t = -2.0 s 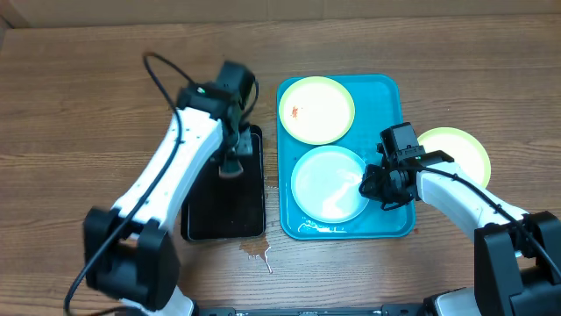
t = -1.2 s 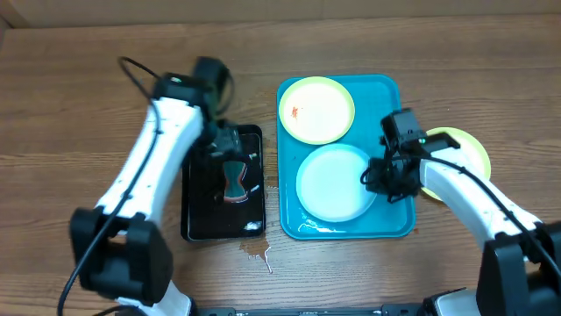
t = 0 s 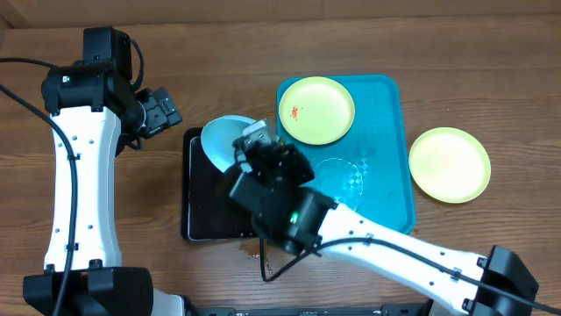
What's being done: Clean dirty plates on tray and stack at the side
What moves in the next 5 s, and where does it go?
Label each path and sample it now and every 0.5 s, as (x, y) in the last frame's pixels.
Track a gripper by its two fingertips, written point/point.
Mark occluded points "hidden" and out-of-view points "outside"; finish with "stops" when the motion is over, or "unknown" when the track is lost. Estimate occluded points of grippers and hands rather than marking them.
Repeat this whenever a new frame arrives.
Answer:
light blue plate: (238, 148) (237, 159) (237, 160) (237, 159) (236, 149) (302, 100) (446, 126) (445, 162) (450, 164) stops
robot's right gripper: (285, 143)/(285, 143) (275, 154)/(276, 154) (275, 155)/(275, 155) (275, 154)/(275, 154) (276, 151)/(276, 151) (340, 107)/(340, 107) (476, 163)/(476, 163) (465, 183)/(477, 200) (395, 102)/(415, 107) (346, 101)/(367, 102) (356, 116)/(357, 116)

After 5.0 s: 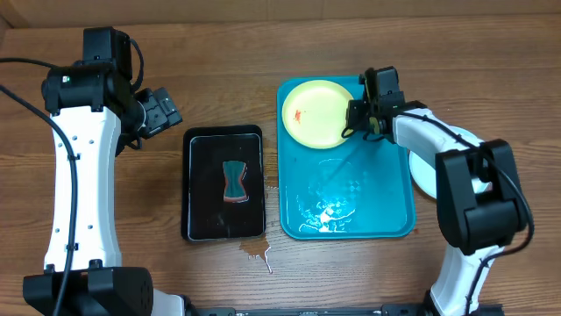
yellow plate: (319, 114) (340, 144) (329, 172) (327, 179) stops
green and orange sponge: (235, 182) (235, 182) (235, 182) (235, 182) (235, 182) (235, 182) (235, 184) (233, 174) (228, 155) (228, 156) (251, 153)
robot's left gripper: (125, 146)/(169, 121) (125, 146)/(169, 121) (125, 146)/(169, 121) (126, 145)/(170, 120) (198, 150)/(226, 142) (223, 175)/(242, 172) (225, 184)/(239, 182) (230, 185)/(230, 185) (223, 151)/(223, 151) (222, 151)/(223, 151) (251, 148)/(252, 148)
robot's right gripper: (356, 116)/(357, 116) (389, 139)/(389, 139) (364, 173)/(364, 173) (364, 190)/(384, 190) (353, 167)/(373, 166) (350, 168)/(371, 167) (351, 169)/(370, 168) (373, 165)/(393, 170) (368, 174)/(386, 176) (362, 178)/(376, 180) (364, 181)/(366, 181)

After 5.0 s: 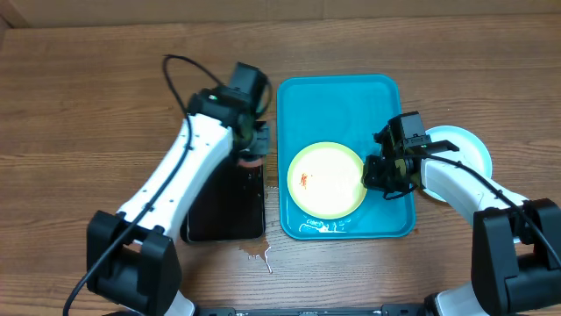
green and orange sponge: (251, 153) (323, 169) (312, 169) (314, 170) (316, 169) (313, 166) (335, 180) (331, 185) (312, 167) (319, 177) (315, 183)
robot's left gripper: (251, 148)/(252, 148) (324, 165)/(324, 165) (307, 175)/(307, 175) (324, 166)/(324, 167) (309, 182)/(309, 182) (316, 152)/(317, 152) (348, 183)/(348, 183) (323, 191)/(323, 191) (299, 160)/(299, 160) (344, 180)/(344, 180) (313, 187)/(313, 187)

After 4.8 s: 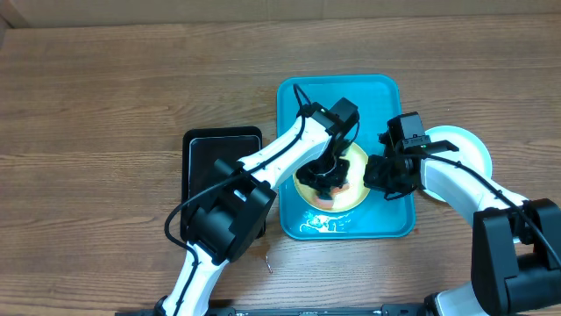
yellow plate: (331, 175) (330, 175) (330, 174) (331, 175) (325, 155) (283, 159) (240, 163) (226, 173) (225, 174) (224, 173) (232, 161)
green and orange sponge: (327, 188) (296, 176) (228, 153) (235, 196) (235, 191) hidden hidden hidden hidden hidden hidden
robot's left gripper: (325, 191)/(326, 191) (294, 174)/(294, 174) (220, 146)/(220, 146) (225, 193)/(237, 191) (170, 148)/(215, 132) (119, 144)/(166, 120) stops
robot's right gripper: (369, 182)/(369, 182) (369, 182)/(369, 182) (369, 182)/(369, 182) (370, 184)/(370, 184) (364, 150)/(364, 150) (289, 144)/(289, 144) (273, 154)/(273, 154) (265, 166)/(265, 166) (265, 167)/(265, 166) (264, 166)/(264, 166) (279, 148)/(279, 148)

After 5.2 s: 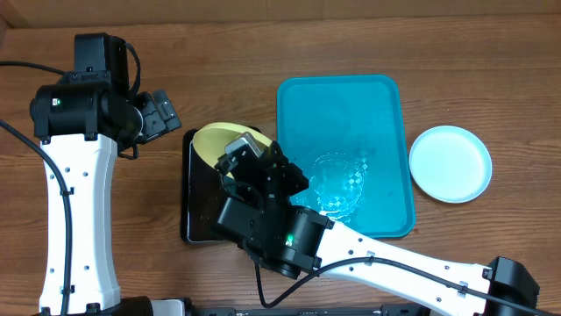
yellow plate: (236, 154) (234, 154) (311, 157) (388, 160) (450, 162) stops
robot's right gripper: (279, 147)/(279, 146) (278, 147)/(278, 147) (305, 129)/(305, 129) (448, 122)/(448, 122) (473, 197)/(474, 197) (455, 167)/(472, 188) (357, 181)/(392, 169) (363, 161)/(403, 144) (416, 168)/(466, 160) (411, 178)/(458, 171) (408, 177)/(454, 171)

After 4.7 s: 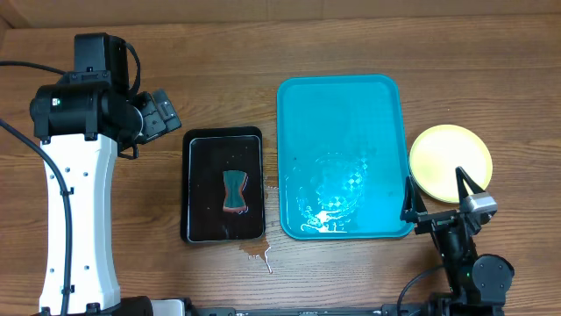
robot's left gripper: (119, 144)/(166, 120) (119, 144)/(166, 120) (119, 144)/(166, 120) (143, 102)/(198, 89) (127, 156)/(182, 147) (132, 186)/(181, 179) (150, 186)/(194, 180) stops

